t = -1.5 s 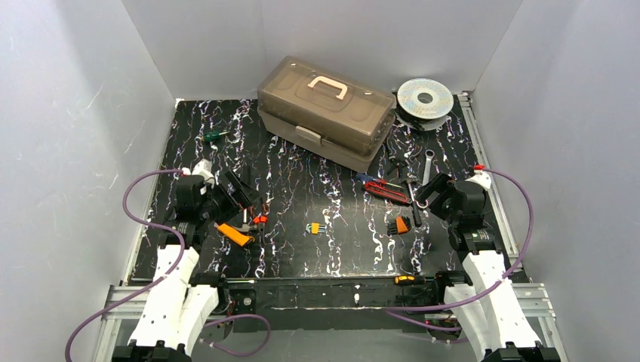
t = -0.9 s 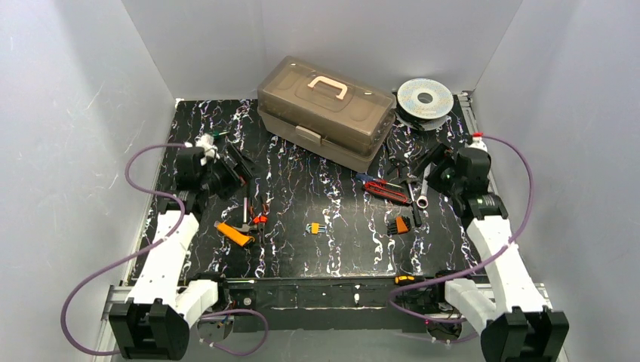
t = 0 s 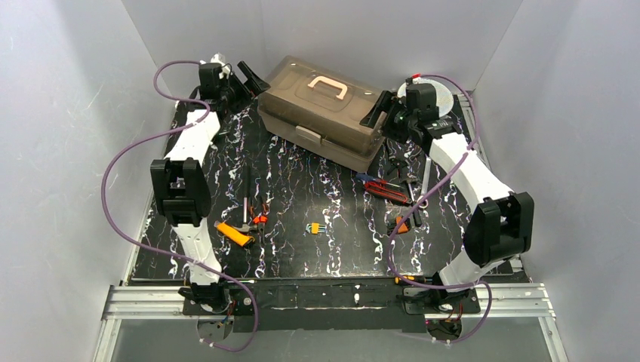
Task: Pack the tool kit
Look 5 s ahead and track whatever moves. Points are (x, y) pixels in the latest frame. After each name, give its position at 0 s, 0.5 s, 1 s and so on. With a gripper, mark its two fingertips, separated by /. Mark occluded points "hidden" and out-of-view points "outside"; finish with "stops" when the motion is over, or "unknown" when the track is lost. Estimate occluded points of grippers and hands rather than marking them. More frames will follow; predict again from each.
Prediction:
beige toolbox with translucent lid: (326, 112) (321, 116) (315, 119) (304, 130) (310, 134) (311, 134) (308, 140) (305, 146) (306, 147) (310, 156) (312, 155)
robot's left gripper: (251, 99)/(269, 85) (265, 84)/(278, 75) (255, 101)/(268, 92) (249, 86)/(262, 78) (252, 84)/(271, 75) (228, 101)/(246, 86) (243, 161)/(259, 147) (252, 174)/(268, 158) (259, 168)/(272, 153) (259, 167)/(272, 153) (248, 153)/(264, 139)
robot's right gripper: (362, 120)/(383, 132) (358, 123)/(379, 133) (356, 123)/(377, 132) (318, 162)/(339, 164) (353, 126)/(376, 130) (348, 128)/(369, 131) (332, 150)/(353, 149) (349, 152)/(372, 152) (330, 160)/(351, 158) (337, 173)/(359, 169) (342, 130)/(365, 130)

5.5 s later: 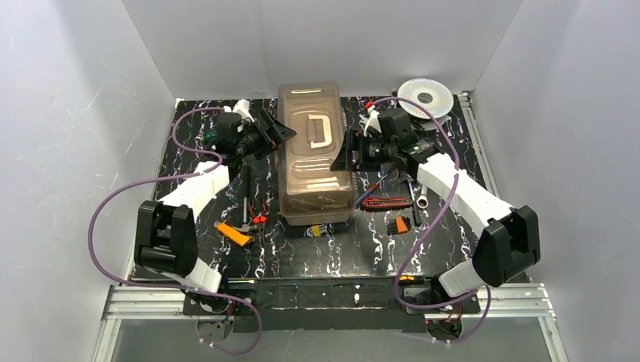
robot's left gripper: (280, 144)/(297, 133) (277, 154)/(291, 141) (270, 165)/(276, 147) (284, 163)/(280, 145) (287, 158)/(285, 149) (287, 158)/(286, 148) (280, 154)/(281, 151) (274, 165)/(284, 150) (288, 162)/(285, 147) (289, 154)/(287, 145) (283, 145)/(288, 137)
robot's right gripper: (331, 166)/(350, 168) (343, 151)/(365, 153) (340, 152)/(360, 155) stops

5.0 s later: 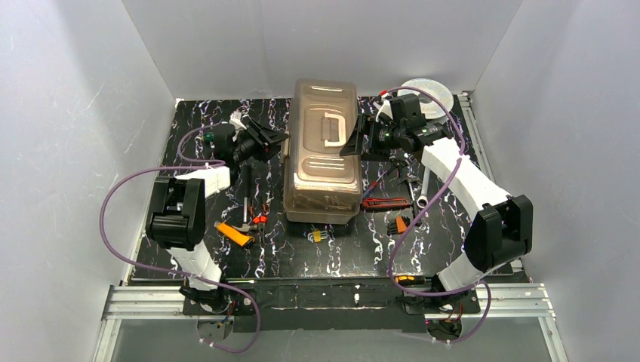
robot's left gripper: (285, 145)/(289, 137) (277, 148)/(286, 140) (268, 153)/(284, 144) (284, 157)/(290, 147) (281, 144)/(281, 137) (271, 150)/(278, 138) (282, 150)/(295, 144) (310, 121)/(326, 120) (340, 128)/(358, 127) (341, 130)/(362, 130) (345, 126)/(352, 118)
robot's right gripper: (340, 152)/(358, 157) (338, 153)/(358, 157) (338, 153)/(358, 157) (339, 153)/(358, 158) (339, 153)/(358, 158) (340, 152)/(359, 157) (342, 129)/(363, 131) (354, 131)/(377, 133) (381, 123)/(402, 131) (381, 122)/(401, 131) (376, 123)/(393, 131)

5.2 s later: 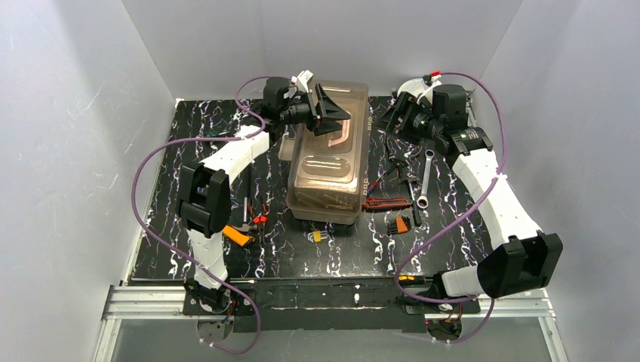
beige toolbox with translucent lid: (328, 153) (328, 153) (328, 153) (328, 150) (332, 145) (334, 144) (334, 143) (333, 139) (325, 136) stops
robot's left gripper: (345, 126)/(351, 117) (344, 125)/(348, 115) (342, 127)/(345, 117) (322, 118)/(329, 110) (272, 133)/(285, 122) (271, 153)/(284, 143) (274, 161)/(289, 151) (279, 179)/(295, 175) (287, 178)/(287, 178) (258, 183)/(258, 183) (253, 183)/(253, 183)
robot's right gripper: (373, 122)/(390, 130) (349, 122)/(359, 130) (341, 119)/(346, 123) (339, 123)/(340, 123) (342, 117)/(342, 117) (358, 113)/(359, 114) (362, 113)/(363, 114) (364, 113)/(365, 113) (382, 109)/(383, 109) (378, 105)/(386, 119) (383, 114)/(392, 129)

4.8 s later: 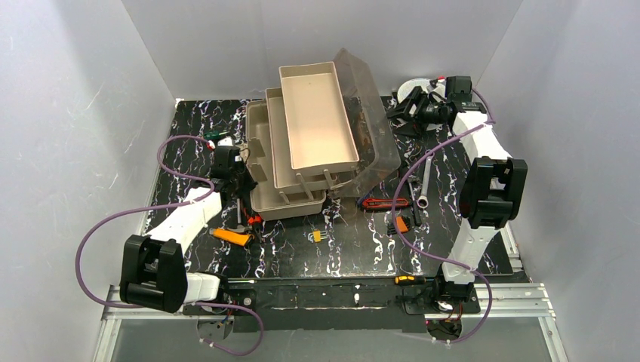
beige toolbox with translucent lid: (321, 136) (319, 138) (315, 134) (314, 134) (321, 132) (332, 130) (341, 128) (340, 128) (331, 127) (329, 126) (324, 127)
robot's left gripper: (252, 183)/(252, 182) (251, 181)/(251, 181) (252, 179)/(252, 179) (252, 177)/(252, 177) (260, 163)/(260, 162) (260, 162)/(269, 156) (232, 165)/(254, 150) (255, 179)/(272, 167) (268, 172)/(268, 172) (263, 171)/(263, 171) (247, 167)/(258, 159)
robot's right gripper: (384, 116)/(393, 131) (390, 135)/(400, 150) (379, 128)/(390, 140) (375, 130)/(384, 137) (375, 150)/(383, 157) (385, 146)/(397, 159) (408, 142)/(420, 162) (384, 142)/(393, 160) (384, 142)/(387, 151) (402, 135)/(403, 139) (422, 126)/(425, 131)

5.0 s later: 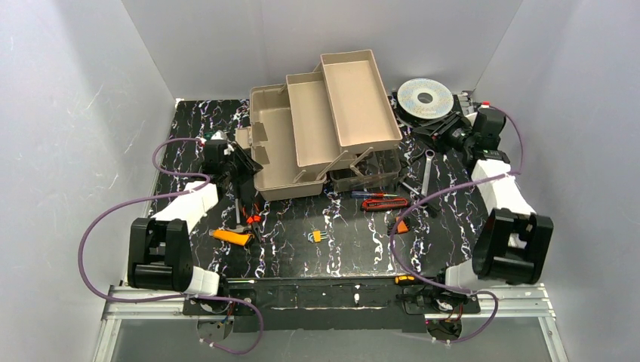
claw hammer with black grip: (238, 203) (238, 203) (238, 203) (238, 202) (238, 199) (225, 189) (243, 162) (261, 149) (275, 152) (282, 156) (283, 158)
robot's left gripper: (254, 171)/(260, 167) (222, 166)/(243, 152) (221, 191)/(241, 181) (227, 200)/(240, 194) (234, 193)/(235, 192) (207, 168)/(208, 166) (236, 133)/(238, 133) (258, 124)/(260, 124) (276, 137)/(278, 136) (263, 141)/(289, 136) (201, 161)/(229, 145)
robot's right gripper: (416, 128)/(417, 133) (408, 133)/(413, 138) (393, 156)/(401, 157) (392, 164)/(400, 165) (388, 166)/(396, 166) (383, 168)/(391, 169) (383, 168)/(391, 169) (386, 169)/(394, 170) stops

